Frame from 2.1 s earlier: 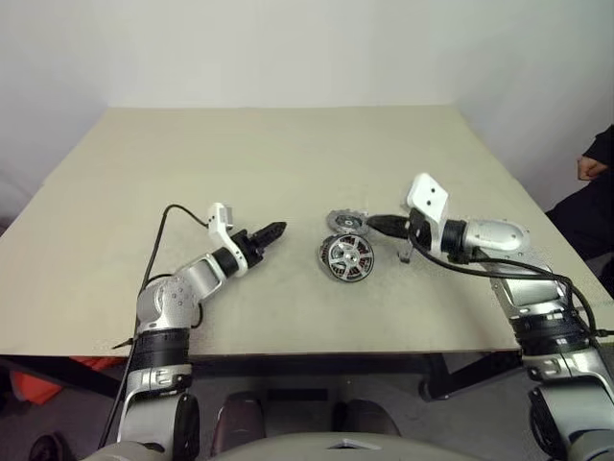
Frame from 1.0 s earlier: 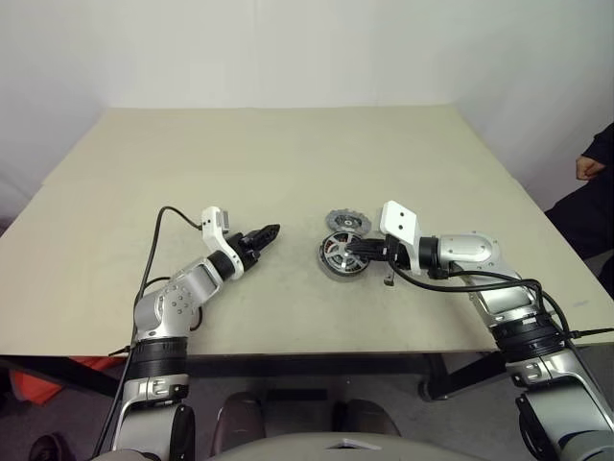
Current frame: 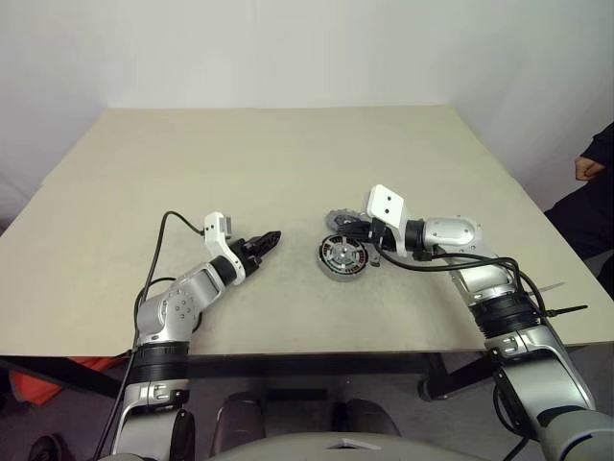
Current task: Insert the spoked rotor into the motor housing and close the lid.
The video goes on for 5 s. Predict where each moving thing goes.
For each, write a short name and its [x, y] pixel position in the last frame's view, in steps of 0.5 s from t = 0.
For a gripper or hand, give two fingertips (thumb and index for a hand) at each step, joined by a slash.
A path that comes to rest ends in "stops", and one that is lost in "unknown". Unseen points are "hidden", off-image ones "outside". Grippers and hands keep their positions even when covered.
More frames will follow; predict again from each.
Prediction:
silver spoked rotor: [343, 255] [343, 255] [343, 255] [343, 255] [343, 255] [343, 255] [342, 254] [339, 253] [316, 244] [296, 249] [297, 249]
round gray motor housing: [342, 256] [342, 256] [343, 257] [343, 258] [344, 258] [343, 258] [343, 258] [339, 256] [315, 250] [296, 253] [297, 253]
round gray housing lid: [347, 223] [347, 223] [347, 223] [347, 223] [347, 223] [347, 223] [346, 222] [343, 221] [338, 223] [336, 235] [336, 235]
left gripper: [281, 232]/[277, 230] [280, 232]/[276, 231] [278, 232]/[274, 231] [276, 232]/[272, 231] [274, 233]/[270, 232] [272, 234]/[269, 233] [270, 234]/[266, 233] [265, 231]/[261, 230] [263, 233]/[259, 232] [256, 232]/[252, 231] [254, 233]/[251, 232]
right gripper: [337, 230]/[342, 227] [333, 241]/[338, 236] [334, 230]/[339, 226] [333, 227]/[337, 222] [330, 231]/[335, 227] [345, 235]/[349, 229] [368, 224]/[368, 219] [370, 228]/[368, 225] [368, 230]/[366, 228] [352, 233]/[349, 230] [311, 243]/[309, 235]
human hand: [586, 175]/[589, 179] [583, 175]/[586, 179] [582, 176]/[585, 180] [580, 176]/[584, 180] [574, 178]/[578, 182] [561, 179]/[564, 183] [491, 176]/[489, 179] [346, 166]/[336, 167] [339, 239]/[289, 249] [424, 149]/[413, 154] [532, 146]/[527, 152]

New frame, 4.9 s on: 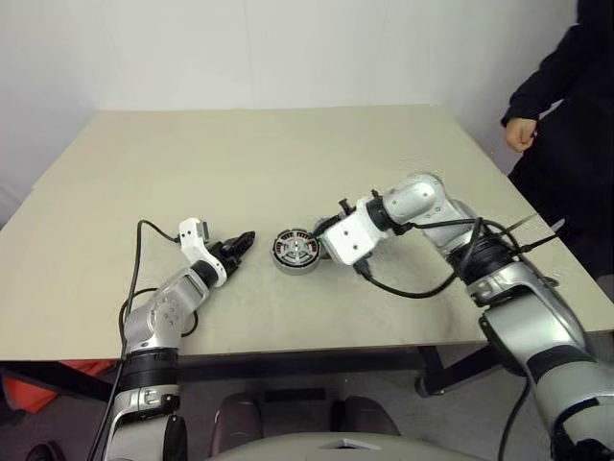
silver spoked rotor: [296, 249] [298, 249] [298, 249] [297, 249] [300, 243] [303, 236] [303, 235] [304, 237] [304, 237] stops
round gray motor housing: [296, 253] [298, 253] [298, 253] [297, 253] [300, 246] [303, 240] [303, 239] [304, 241] stops
round gray housing lid: [336, 235] [338, 235] [338, 235] [337, 235] [342, 250] [348, 265] [348, 263] [350, 264] [351, 264] [352, 264] [357, 265]
right gripper: [316, 239]/[313, 234] [292, 258]/[293, 239] [310, 272]/[316, 242] [318, 271]/[319, 241] [320, 266]/[319, 241] [323, 261]/[320, 240] [323, 260]/[320, 238] [319, 271]/[318, 246] [319, 268]/[318, 245] [321, 261]/[318, 241] [326, 259]/[322, 242]
human hand: [524, 143]/[518, 150] [567, 156]/[564, 159] [566, 158]/[564, 164] [561, 156]/[559, 161] stops

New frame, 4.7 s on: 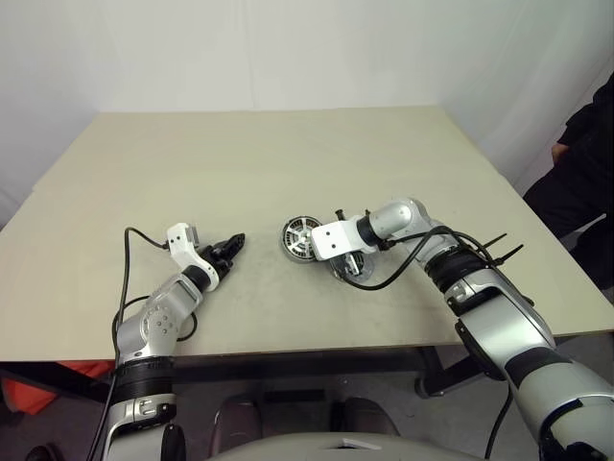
silver spoked rotor: [304, 237] [312, 240] [319, 243] [323, 245] [323, 245] [319, 244] [316, 244] [315, 244] [313, 240] [291, 248] [291, 249]
round gray motor housing: [303, 241] [311, 244] [319, 247] [323, 249] [323, 249] [319, 249] [315, 249] [314, 247] [311, 245] [291, 252] [291, 254]
round gray housing lid: [352, 264] [360, 266] [368, 269] [374, 269] [378, 267] [373, 267] [367, 267] [365, 263] [359, 252] [335, 240] [335, 241]
right gripper: [321, 259]/[318, 240] [329, 259]/[324, 244] [336, 258]/[331, 248] [334, 260]/[329, 256] [336, 261]/[331, 256] [334, 262]/[329, 252] [332, 263]/[326, 249] [333, 266]/[325, 246] [339, 261]/[329, 243] [335, 260]/[322, 242] [321, 259]/[310, 245]
human hand: [557, 157]/[555, 162] [558, 157]/[556, 162] [559, 157]/[557, 162] [559, 157]/[557, 162] [558, 156]/[556, 162] [553, 155]/[550, 161] [544, 155]/[541, 160] [543, 154]/[540, 160] [551, 154]/[548, 159] stops

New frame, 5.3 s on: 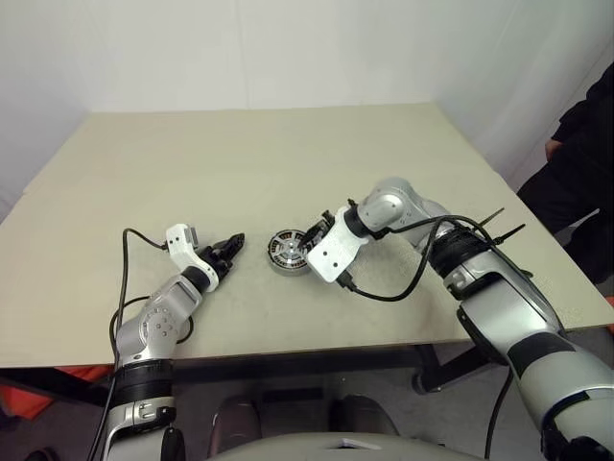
silver spoked rotor: [291, 249] [290, 249] [291, 250] [296, 235] stops
round gray motor housing: [291, 254] [290, 254] [291, 255] [295, 239] [298, 237] stops
round gray housing lid: [335, 241] [333, 241] [331, 237] [344, 248] [346, 244] [346, 237] stops
right gripper: [306, 255]/[298, 247] [309, 255]/[302, 249] [316, 266]/[307, 250] [321, 259]/[312, 242] [326, 253]/[317, 237] [331, 247]/[321, 232] [326, 243]/[308, 217] [304, 230]/[299, 203] [295, 222]/[296, 210] stops
human hand: [552, 154]/[549, 159] [550, 153]/[547, 158] [548, 153]/[545, 158] [549, 153]/[547, 158] [554, 150]/[551, 155] [560, 147]/[556, 152] [571, 145]/[569, 149] [591, 157]/[589, 160] [607, 167]/[604, 171] [612, 171]/[609, 175] outside

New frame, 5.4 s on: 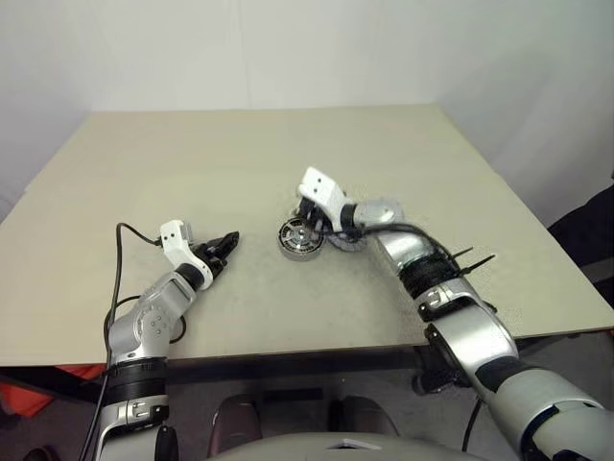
round gray housing lid: [346, 235] [346, 235] [346, 235] [345, 235] [346, 236] [348, 236] [351, 235] [350, 235] [339, 230] [328, 225] [308, 237]
right gripper: [296, 215]/[298, 209] [291, 218]/[295, 213] [293, 222]/[297, 217] [295, 228]/[299, 222] [295, 207]/[299, 203] [324, 209]/[328, 206] [355, 232]/[358, 228] [355, 241]/[358, 237] [334, 219]/[337, 216] [313, 197]/[317, 194] [296, 217]/[306, 203]

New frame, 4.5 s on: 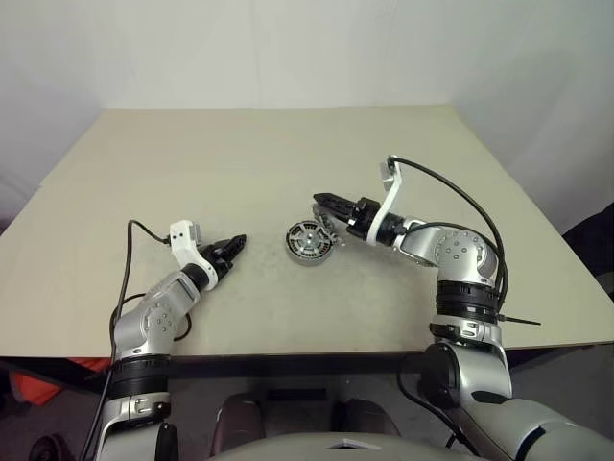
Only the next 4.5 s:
round gray housing lid: [328, 225] [308, 237] stops
left gripper: [247, 235]/[243, 234] [246, 235]/[242, 234] [246, 235]/[242, 234] [244, 235]/[241, 234] [244, 235]/[240, 234] [244, 235]/[240, 234] [244, 235]/[240, 234] [247, 236]/[240, 233] [255, 239]/[242, 230] [260, 241]/[243, 229]
right gripper: [313, 197]/[317, 194] [296, 217]/[306, 203] [288, 239]/[305, 211] [290, 244]/[307, 216] [291, 239]/[308, 215] [292, 238]/[308, 216] [294, 240]/[309, 217] stops

